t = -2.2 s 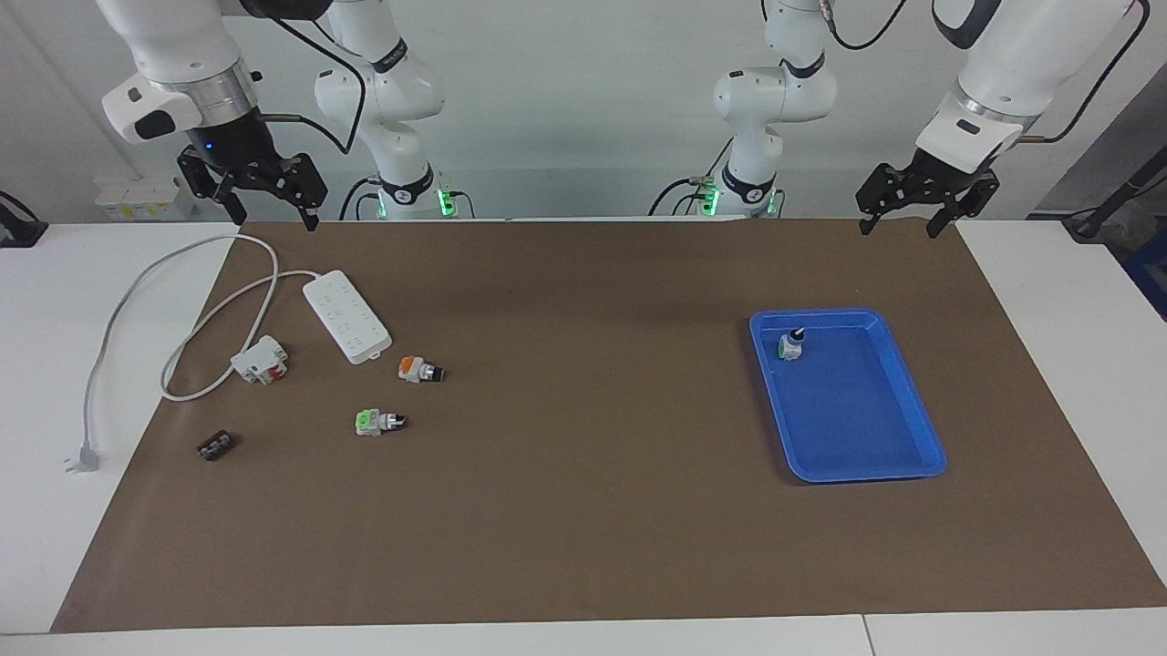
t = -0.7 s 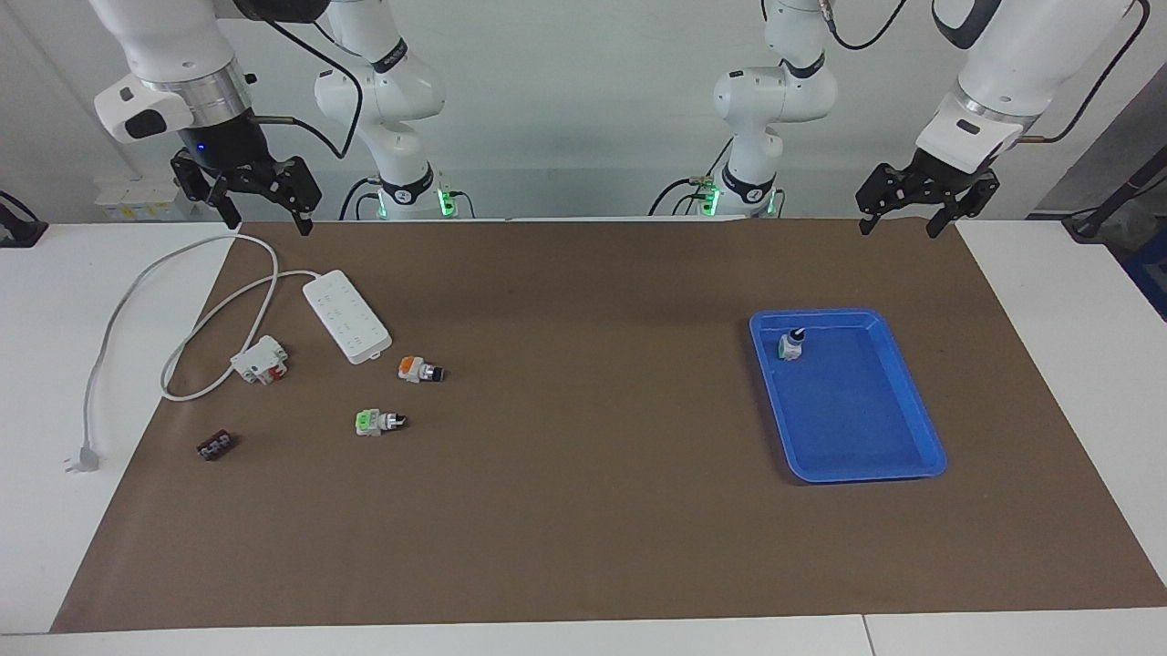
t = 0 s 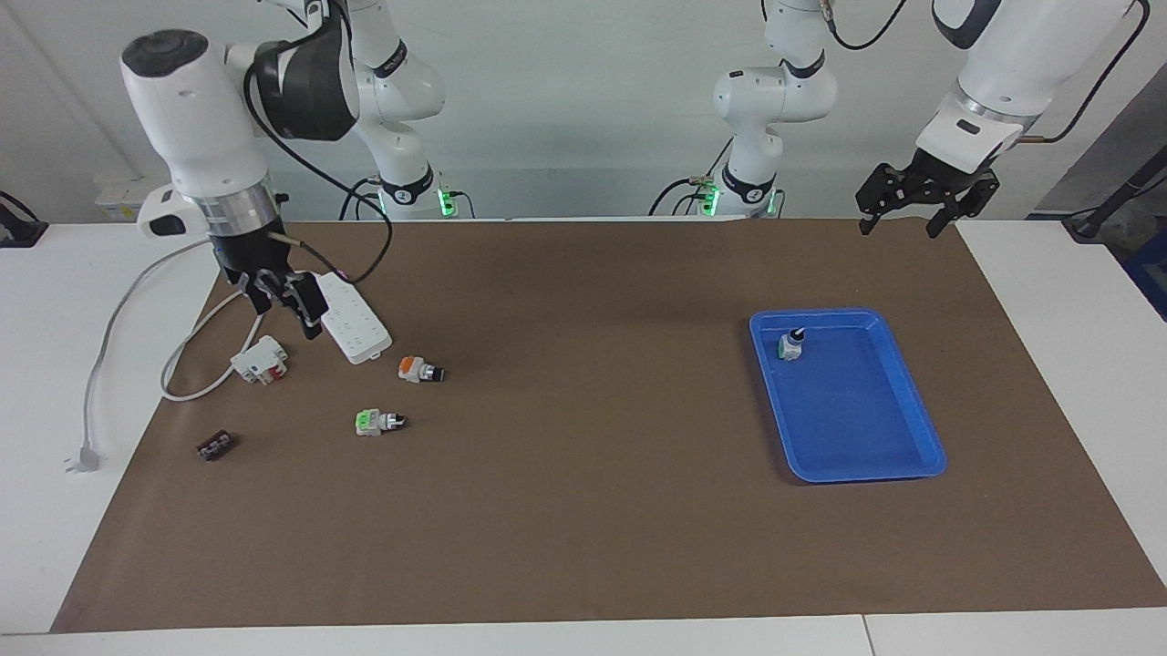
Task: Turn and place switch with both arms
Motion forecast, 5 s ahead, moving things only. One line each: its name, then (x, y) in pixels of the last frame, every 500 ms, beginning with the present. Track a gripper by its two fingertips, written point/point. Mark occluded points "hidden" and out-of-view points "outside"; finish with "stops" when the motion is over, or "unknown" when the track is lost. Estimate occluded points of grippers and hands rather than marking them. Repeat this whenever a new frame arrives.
orange and white rotary switch: (421, 370) (421, 370) (421, 370) (421, 370) (421, 370) (422, 368) (434, 363) (469, 351) (567, 304) (654, 259) (663, 255)
robot's left gripper: (868, 230)/(931, 232) (868, 230)/(931, 232) (868, 230)/(931, 232) (868, 230)/(931, 232) (868, 230)/(931, 232) (868, 230)/(931, 232) (868, 230)/(931, 232) (867, 229)/(929, 231) (850, 234)/(911, 237) (794, 232)/(839, 239) (742, 234)/(765, 234)
robot's right gripper: (267, 316)/(314, 339) (349, 372)/(364, 414) (394, 357)/(393, 401) (418, 347)/(409, 390) (417, 347)/(407, 389) (418, 358)/(413, 380) (419, 364)/(417, 382) (492, 338)/(492, 358) (582, 290)/(582, 311) (652, 255)/(653, 275) (657, 255)/(659, 274)

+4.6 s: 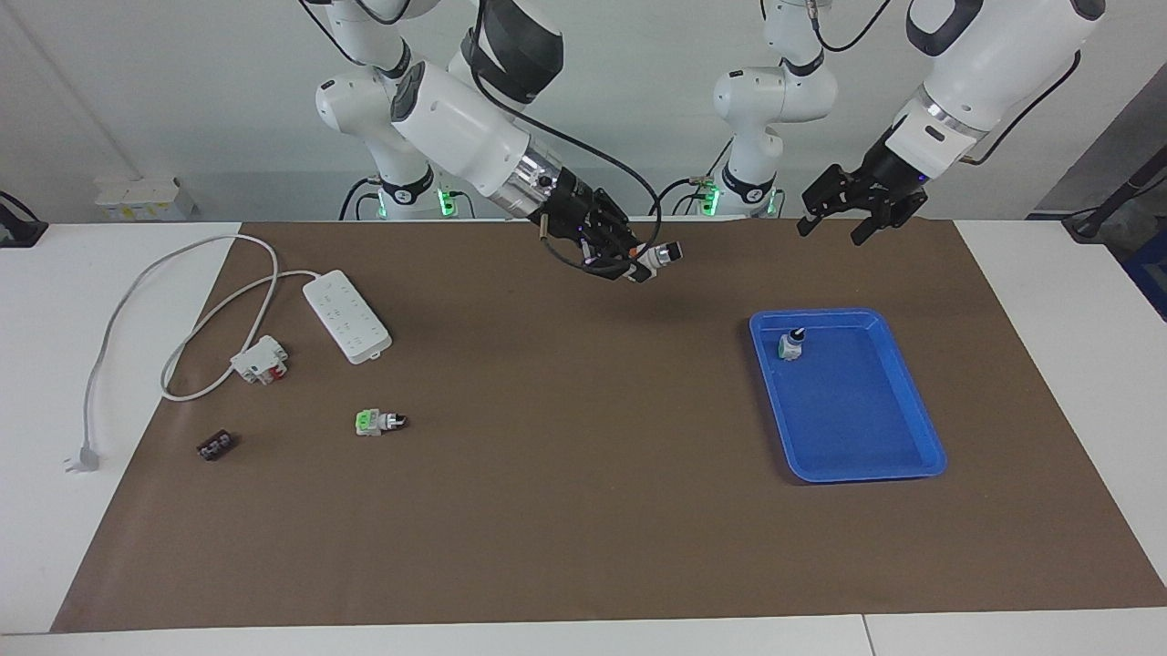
orange and white rotary switch: (658, 257) (664, 255) (669, 253) (669, 253) (669, 253) (670, 254) (673, 254) (679, 252) stops
robot's left gripper: (785, 232)/(826, 238) (730, 235)/(751, 235) (701, 246)/(713, 245) (687, 249)/(697, 248) (690, 249)/(692, 249) (690, 249)/(693, 250) (691, 247)/(695, 250) (698, 239)/(702, 243) stops
robot's right gripper: (654, 255)/(655, 275) (658, 254)/(660, 273) (660, 253)/(662, 273) (660, 253)/(662, 272) (660, 253)/(662, 273) (660, 253)/(662, 273) (663, 254)/(664, 273) (669, 248)/(672, 267) stops

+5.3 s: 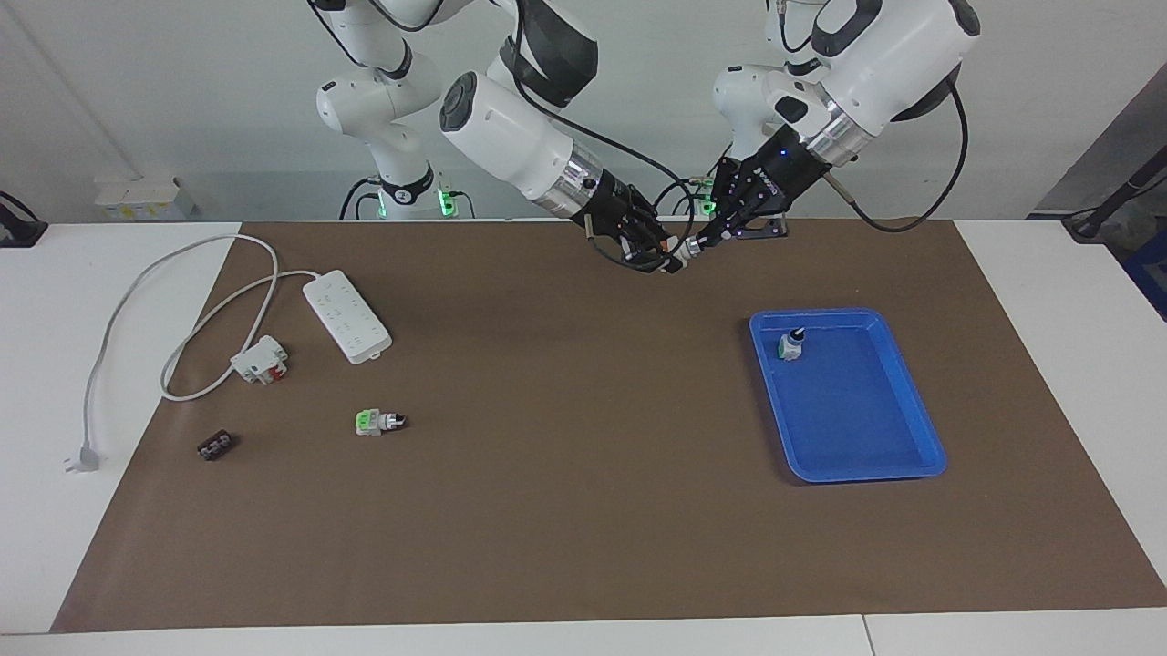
orange and white rotary switch: (686, 251) (694, 257) (734, 281) (797, 339) (834, 379) (831, 381) stops
robot's left gripper: (708, 237)/(711, 242) (715, 240)/(718, 245) (753, 256)/(757, 260) (815, 317)/(819, 321) (866, 369)/(870, 373) (851, 367)/(855, 371) (836, 364)/(838, 369) (817, 345)/(848, 378) (811, 341)/(866, 354) (832, 310)/(889, 311) (874, 248)/(939, 248)
robot's right gripper: (676, 248)/(679, 267) (670, 245)/(674, 270) (608, 223)/(624, 263) (516, 264)/(555, 283) (396, 291)/(451, 299) (293, 273)/(356, 278) (235, 237)/(302, 244) (243, 238)/(310, 245) stops

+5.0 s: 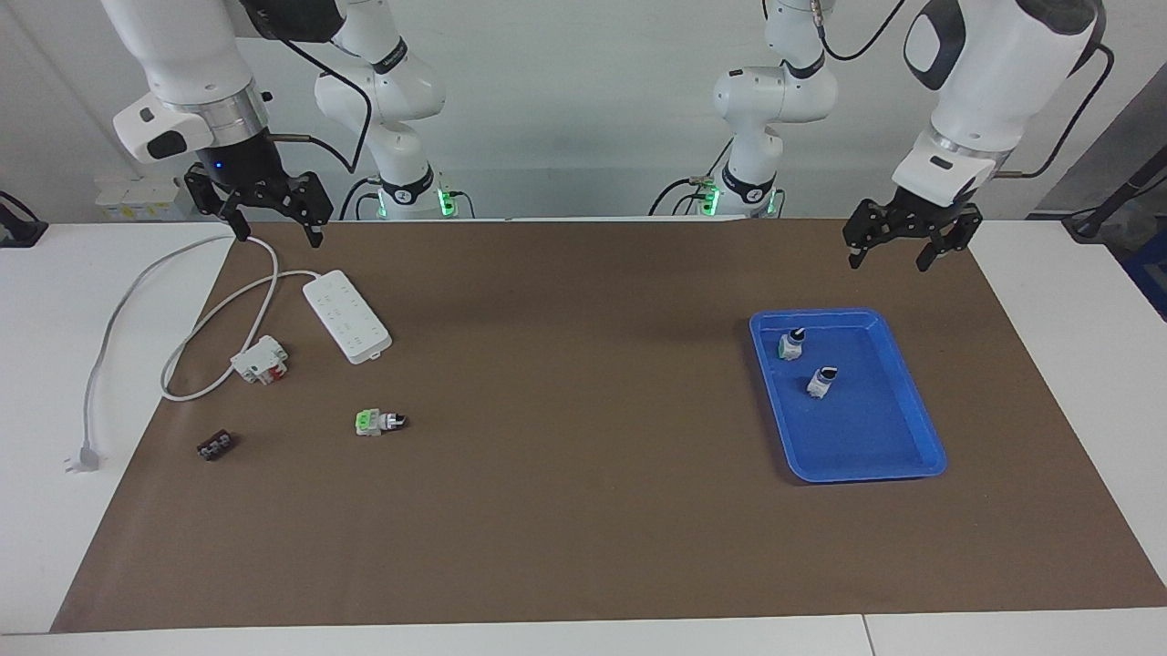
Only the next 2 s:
robot's left gripper: (872, 250)/(936, 251) (897, 243)/(960, 242) (885, 230)/(947, 230) (885, 222)/(947, 223) (890, 218)/(952, 218)

